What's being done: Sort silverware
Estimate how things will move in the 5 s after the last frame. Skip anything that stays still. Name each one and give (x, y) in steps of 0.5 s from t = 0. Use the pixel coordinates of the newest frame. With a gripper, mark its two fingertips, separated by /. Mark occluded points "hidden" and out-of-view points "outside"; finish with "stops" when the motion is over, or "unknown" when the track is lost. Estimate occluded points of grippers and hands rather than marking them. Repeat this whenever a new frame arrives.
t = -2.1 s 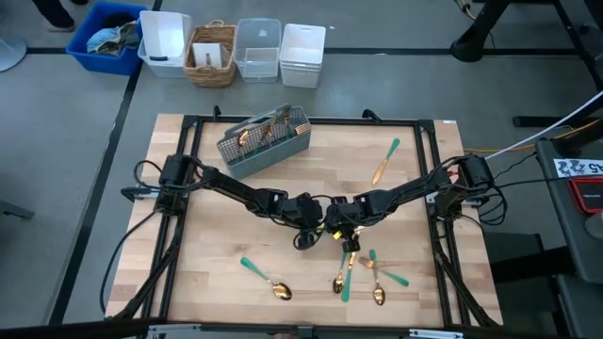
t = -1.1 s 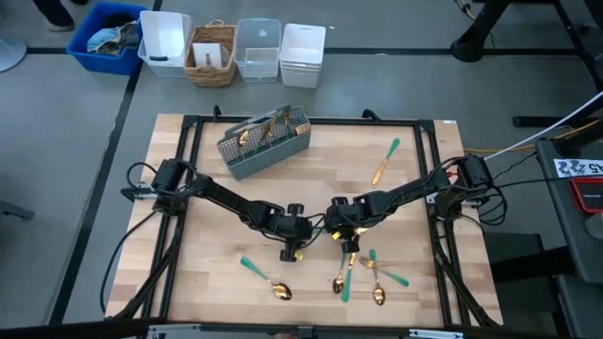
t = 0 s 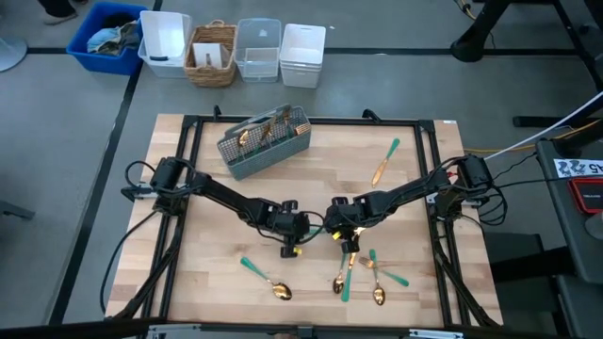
robot's right gripper: (335, 233)/(335, 229) (333, 232)/(333, 228) (333, 232)/(333, 228) (334, 229)/(334, 225) (344, 218)/(344, 215) (351, 216)/(350, 212) (350, 217)/(350, 213) (349, 217)/(349, 214) (349, 223)/(349, 219) stops

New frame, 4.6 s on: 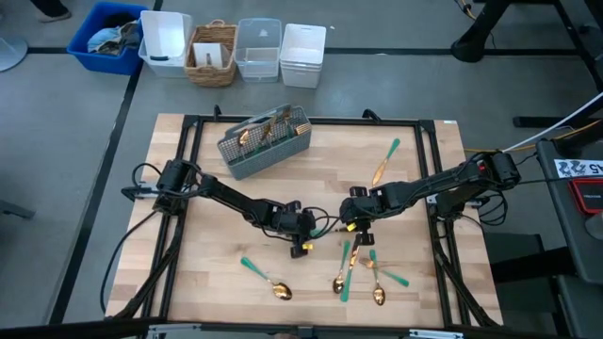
robot's right gripper: (349, 223)/(349, 219) (349, 223)/(349, 219) (349, 232)/(348, 227) (342, 237)/(341, 227) (341, 240)/(340, 233) (341, 239)/(341, 237) (341, 239)/(341, 237) (341, 240)/(341, 238) stops

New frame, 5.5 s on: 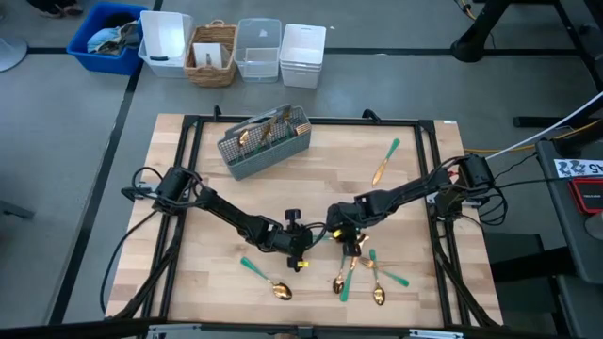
gold knife with green handle: (338, 236) (338, 236) (337, 236) (335, 234) (333, 229) (324, 217) (304, 192) (279, 146) (277, 142) (286, 156) (286, 160)
robot's left gripper: (310, 231)/(310, 236) (311, 231)/(311, 235) (312, 233)/(313, 238) (313, 236)/(313, 237) (313, 235)/(313, 236) (313, 225)/(313, 226) (300, 186)/(301, 187) (259, 153)/(259, 154) (265, 163)/(265, 163) (271, 172)/(271, 173) (272, 175)/(272, 175)
robot's right gripper: (337, 242)/(337, 238) (337, 240)/(337, 240) (333, 240)/(333, 239) (333, 240)/(333, 239) (332, 235)/(332, 231) (336, 209)/(336, 204) (345, 189)/(345, 185) (343, 166)/(345, 161) (321, 143)/(323, 138) (308, 144)/(308, 140) (304, 153)/(303, 148)

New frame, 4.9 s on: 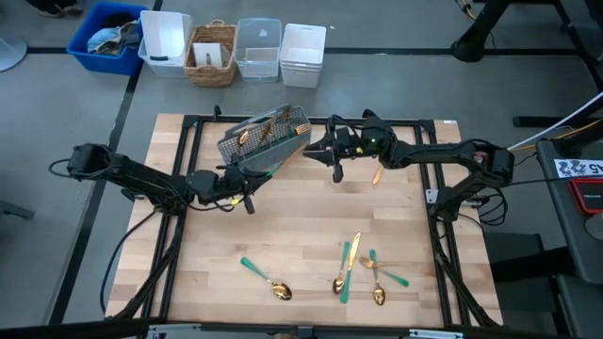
gold knife with green handle: (286, 160) (286, 163) (286, 164) (286, 166) (284, 165) (279, 158) (275, 146) (268, 144) stops
robot's left gripper: (272, 175)/(272, 175) (272, 176)/(272, 177) (273, 177)/(273, 178) (273, 178)/(273, 179) (272, 175)/(273, 179) (263, 161)/(266, 169) (250, 163)/(253, 170) (249, 173)/(252, 179) (249, 176)/(253, 182) (251, 184)/(253, 191) (259, 222)/(257, 230)
robot's right gripper: (304, 153)/(303, 148) (302, 159)/(301, 154) (298, 158)/(297, 153) (298, 157)/(298, 155) (298, 156)/(298, 155) (298, 143)/(298, 143) (291, 133)/(291, 133) (267, 140)/(267, 140) (266, 141)/(267, 137) (275, 134)/(277, 127) (302, 131)/(304, 125)

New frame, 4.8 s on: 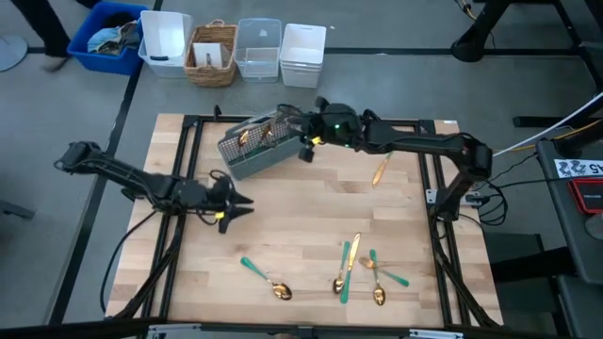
gold spoon with green handle: (267, 279) (267, 279) (267, 279) (267, 278) (269, 274) (273, 268) (276, 263) (277, 263) (277, 263) (280, 253) (286, 229)
robot's left gripper: (254, 203)/(254, 210) (269, 253)/(266, 262) (279, 283)/(275, 292) (275, 277)/(273, 285) (275, 279)/(275, 280) (280, 272)/(280, 272) (283, 265)/(283, 266) (284, 261)/(284, 265) (285, 259)/(285, 266) (287, 260)/(287, 261) (296, 234)/(296, 234)
robot's right gripper: (290, 127)/(292, 121) (312, 148)/(313, 141) (315, 181)/(315, 174) (316, 201)/(314, 193) (321, 207)/(319, 200) (330, 200)/(329, 193) (338, 197)/(336, 189) (338, 197)/(337, 189) (342, 196)/(340, 188) (365, 186)/(364, 178) (374, 172)/(374, 164)

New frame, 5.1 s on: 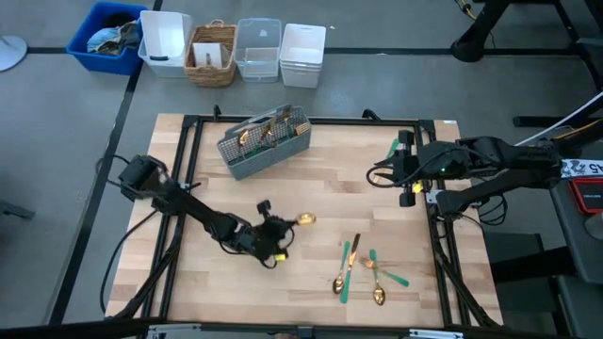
gold spoon with green handle: (287, 224) (267, 178) (247, 131) (244, 135) (243, 140) (243, 142) (238, 144) stops
robot's left gripper: (295, 223)/(295, 224) (263, 161)/(263, 161) (253, 126)/(253, 127) (249, 130)/(249, 130) (250, 138)/(251, 140) (248, 137)/(253, 141) (250, 141)/(256, 146) (246, 138)/(251, 144) (246, 145)/(251, 152) (249, 151)/(253, 158) (251, 154)/(255, 161)
robot's right gripper: (375, 173)/(375, 165) (374, 181)/(375, 174) (369, 185)/(370, 178) (369, 185)/(370, 178) (369, 185)/(370, 178) (374, 179)/(376, 172) (379, 168)/(382, 163) (390, 158)/(394, 154) (386, 157)/(388, 152) stops

